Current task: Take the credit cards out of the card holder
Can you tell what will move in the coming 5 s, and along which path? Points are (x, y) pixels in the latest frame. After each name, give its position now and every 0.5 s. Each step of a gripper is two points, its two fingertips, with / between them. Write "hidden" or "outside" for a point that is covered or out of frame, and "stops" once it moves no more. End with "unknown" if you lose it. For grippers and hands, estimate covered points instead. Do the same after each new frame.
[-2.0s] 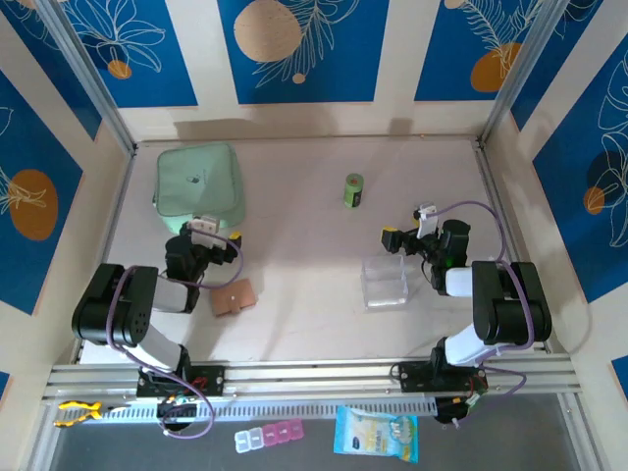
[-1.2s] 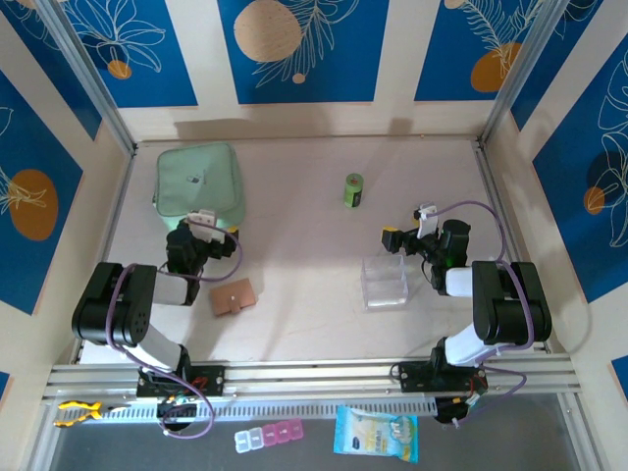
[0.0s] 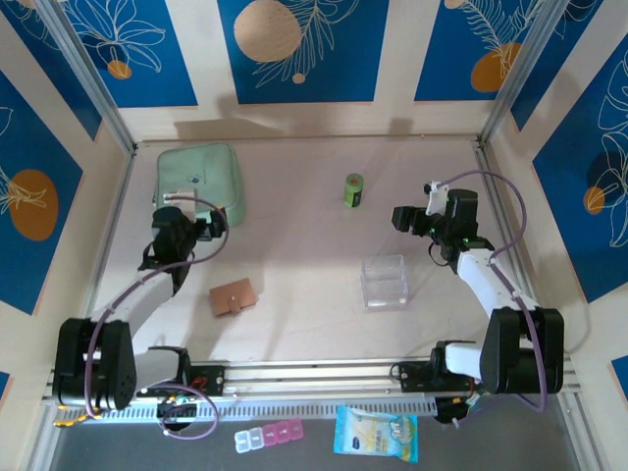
clear plastic card stand: (385, 282) (385, 282) (385, 282) (385, 282) (375, 279) (341, 260) (312, 236) (310, 230) (315, 227) stops
robot's left gripper: (181, 208)/(216, 207) (171, 196)/(209, 193) (175, 210)/(211, 208) (175, 211)/(211, 208) (176, 211)/(212, 209) (177, 212)/(213, 210) (178, 213)/(214, 211) (179, 214)/(214, 212) (179, 215)/(215, 212) (181, 215)/(217, 213) (202, 228)/(233, 225)
robot's right gripper: (408, 206)/(434, 209) (404, 231)/(419, 234) (410, 251)/(419, 253) (411, 255)/(418, 257) (408, 259)/(411, 259) (363, 228)/(364, 228) (333, 203)/(334, 203) (335, 205)/(336, 205) (340, 204)/(340, 204) (343, 203)/(347, 203) (340, 195)/(346, 195)

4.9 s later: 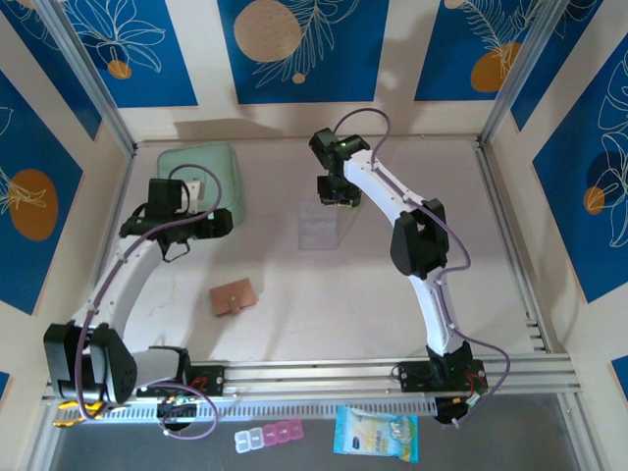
brown leather card holder: (233, 297) (233, 297) (238, 303) (247, 308) (255, 302) (280, 286) (299, 289) (305, 291) stops
robot's left gripper: (195, 224)/(227, 221) (219, 265)/(248, 261) (229, 292)/(258, 289) (231, 309)/(263, 308) (240, 304)/(267, 305) (274, 286)/(299, 288) (288, 292)/(316, 292) (291, 295)/(315, 294) (292, 282)/(292, 282) stops
robot's right gripper: (341, 196)/(347, 196) (339, 206)/(347, 207) (340, 205)/(348, 206) (343, 204)/(352, 205) (348, 206)/(358, 207) (357, 207)/(366, 209) (361, 213)/(371, 215) (354, 217)/(364, 219) (334, 248)/(342, 248) (313, 276)/(321, 276) (311, 278)/(320, 277)

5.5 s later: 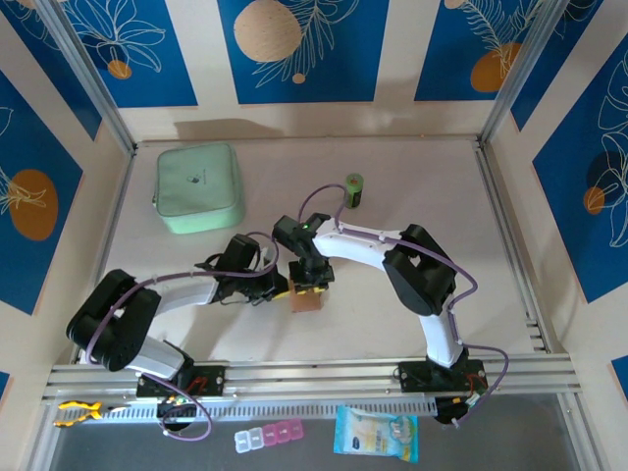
robot's left gripper: (289, 289)/(290, 289) (291, 292)/(291, 292) (292, 293)/(292, 293) (292, 294)/(292, 294) (291, 288)/(291, 287) (287, 284)/(289, 283) (281, 278)/(283, 277) (267, 270)/(272, 267) (263, 268)/(268, 265) (278, 277)/(280, 276) (287, 288)/(288, 288)
robot's right gripper: (309, 281)/(320, 280) (311, 281)/(318, 280) (313, 280)/(317, 280) (320, 273)/(327, 273) (329, 277)/(337, 277) (328, 279)/(332, 279) (330, 275)/(332, 275) (331, 268)/(332, 268) (316, 259)/(317, 259) (317, 258)/(318, 258) (345, 268)/(346, 269)

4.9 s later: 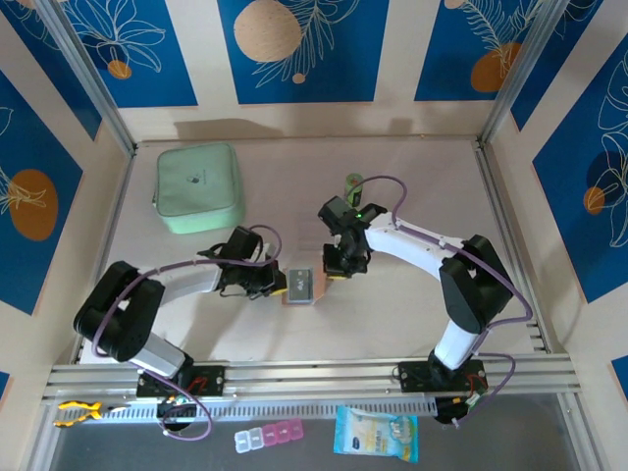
robot's left gripper: (287, 287)/(288, 287) (284, 291)/(285, 291) (274, 292)/(274, 292) (286, 277)/(286, 277) (316, 287)/(317, 287) (313, 292)/(313, 292) (313, 292)/(313, 292) (313, 292)/(313, 292) (312, 292)/(313, 292) (310, 287)/(311, 287) (282, 282)/(282, 282)
robot's right gripper: (340, 267)/(341, 267) (350, 274)/(351, 275) (344, 275)/(345, 275) (343, 275)/(345, 275) (342, 274)/(344, 275) (344, 269)/(350, 269) (330, 267)/(334, 268) (336, 273)/(347, 274) (336, 276)/(352, 276) (334, 277)/(352, 276) (331, 277)/(352, 276)

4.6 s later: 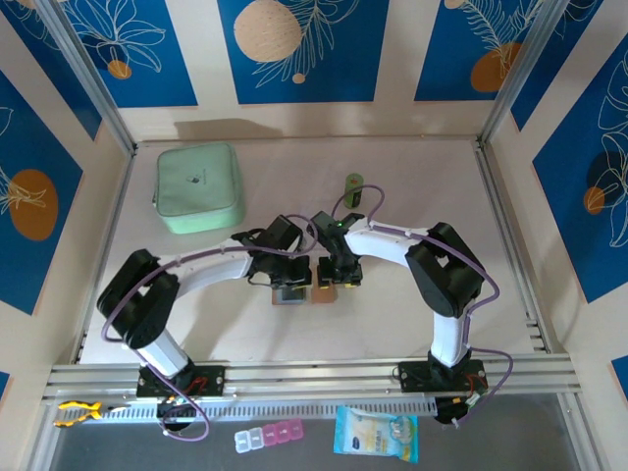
robot's left gripper: (308, 282)/(309, 282) (279, 283)/(279, 283) (274, 287)/(274, 287) (273, 288)/(274, 288) (273, 289)/(273, 288) (273, 280)/(273, 280) (282, 280)/(283, 280) stops
robot's right gripper: (333, 277)/(353, 276) (331, 277)/(352, 276) (330, 278)/(351, 276) (329, 279)/(350, 276) (330, 277)/(350, 275) (328, 263)/(346, 263) (309, 264)/(319, 266) (302, 272)/(309, 273) (301, 274)/(307, 276) (303, 275)/(308, 276) (307, 274)/(313, 275)

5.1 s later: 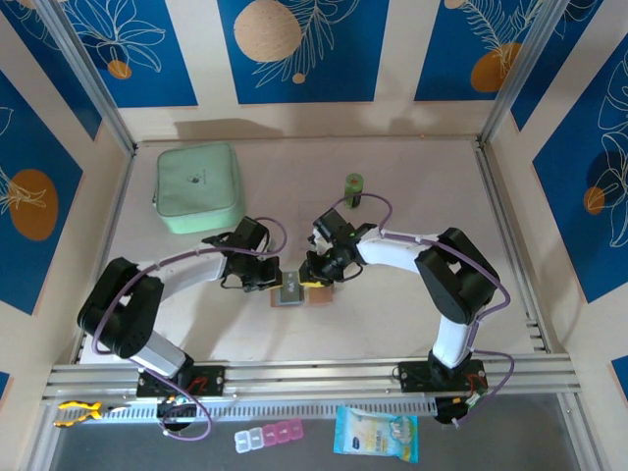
black credit card: (290, 287) (289, 287) (289, 287) (293, 285) (291, 286) (290, 287) (289, 287) (290, 287) (295, 287) (301, 287) (307, 287)
robot's right gripper: (307, 274)/(312, 275) (304, 272)/(309, 274) (301, 276)/(306, 278) (304, 278)/(309, 280) (305, 273)/(311, 274) (307, 276)/(313, 277) (306, 278)/(311, 279) (305, 278)/(307, 279) (316, 276)/(317, 277) (327, 280)/(328, 281) (323, 275)/(326, 276)

